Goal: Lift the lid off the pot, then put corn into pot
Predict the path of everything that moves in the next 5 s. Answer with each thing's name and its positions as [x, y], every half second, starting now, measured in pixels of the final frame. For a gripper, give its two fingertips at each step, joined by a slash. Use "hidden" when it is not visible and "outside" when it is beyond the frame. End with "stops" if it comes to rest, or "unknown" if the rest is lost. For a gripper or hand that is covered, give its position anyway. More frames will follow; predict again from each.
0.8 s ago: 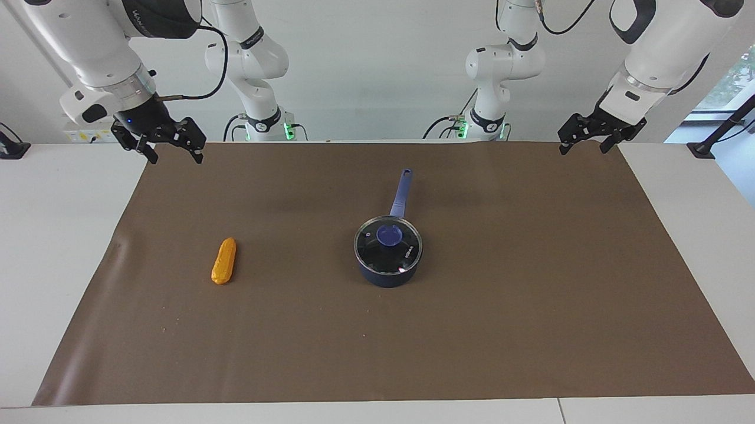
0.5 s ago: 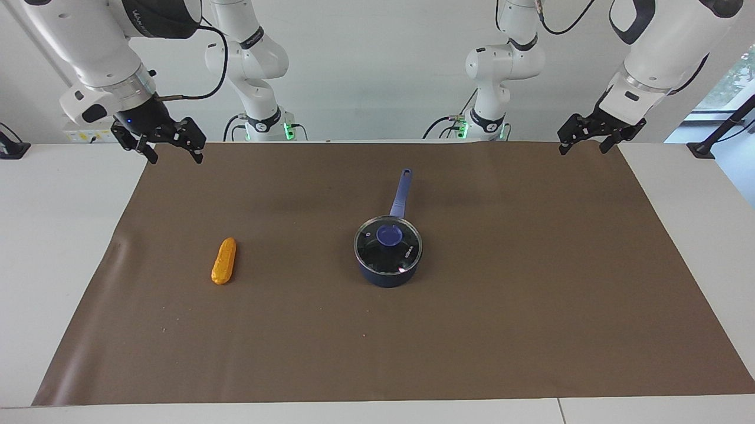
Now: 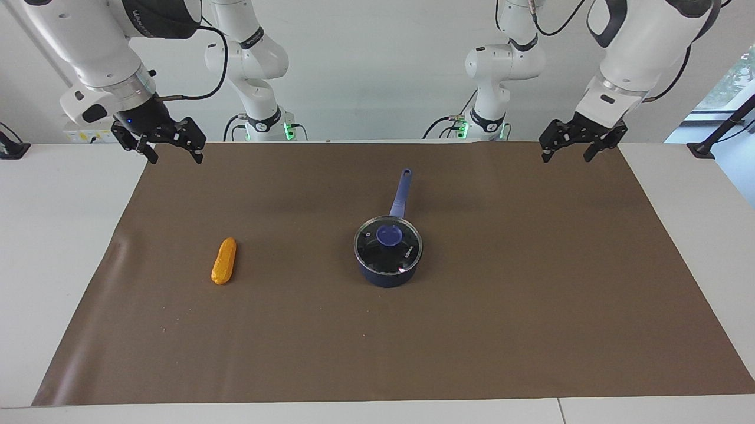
yellow corn cob: [224, 260] [224, 260] [224, 260] [224, 260] [224, 260] [226, 262] [235, 260] [239, 261] [244, 261] [294, 246] [369, 240]
glass lid with blue knob: [388, 244] [388, 244] [388, 244] [388, 244] [388, 244] [388, 244] [388, 244] [389, 242] [392, 240] [472, 242] [581, 246]
robot's left gripper: [548, 159]/[586, 158] [425, 206]/[463, 206] [370, 230]/[406, 232] [371, 233]/[406, 235] [373, 238]/[408, 241] [373, 238]/[408, 241] [374, 238]/[407, 241] [377, 239]/[402, 242] [378, 234]/[403, 236] [443, 234]/[470, 232] [575, 244]/[600, 242]
robot's right gripper: [156, 161]/[198, 160] [173, 182]/[214, 181] [199, 235]/[235, 234] [211, 253]/[243, 252] [216, 255]/[240, 254] [223, 256]/[236, 256] [230, 252]/[244, 250] [236, 253]/[250, 251] [236, 253]/[250, 251] [263, 240]/[279, 239] [362, 232]/[376, 232]

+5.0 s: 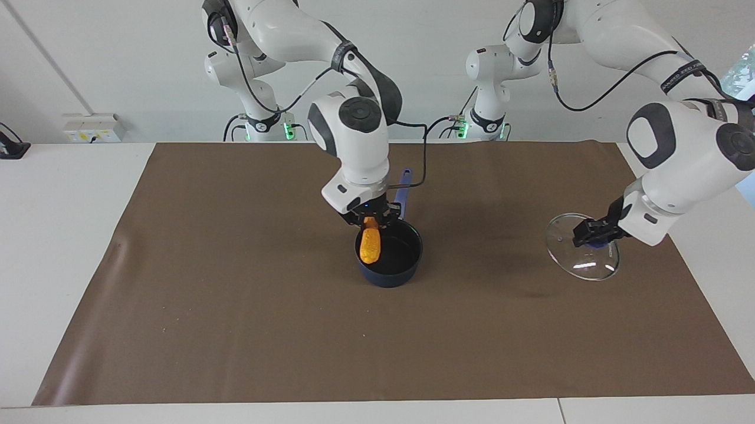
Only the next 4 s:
yellow corn cob: [370, 240] [383, 248] [389, 253] [384, 254] stops
glass lid with blue knob: [583, 246] [577, 248] [572, 247] [568, 247] stops
robot's left gripper: [576, 244]/[601, 242] [576, 249]/[598, 247] [566, 247]/[586, 244] [564, 246]/[586, 246] [560, 245]/[591, 245] [582, 224]/[618, 224] [574, 176]/[612, 176] [566, 169]/[604, 168] [570, 169]/[608, 168]
robot's right gripper: [363, 232]/[378, 233] [384, 242]/[398, 243] [377, 244]/[398, 245] [317, 236]/[356, 238] [190, 187]/[236, 186] [162, 174]/[207, 172] [157, 174]/[201, 173] [155, 174]/[198, 174] [149, 168]/[193, 167]

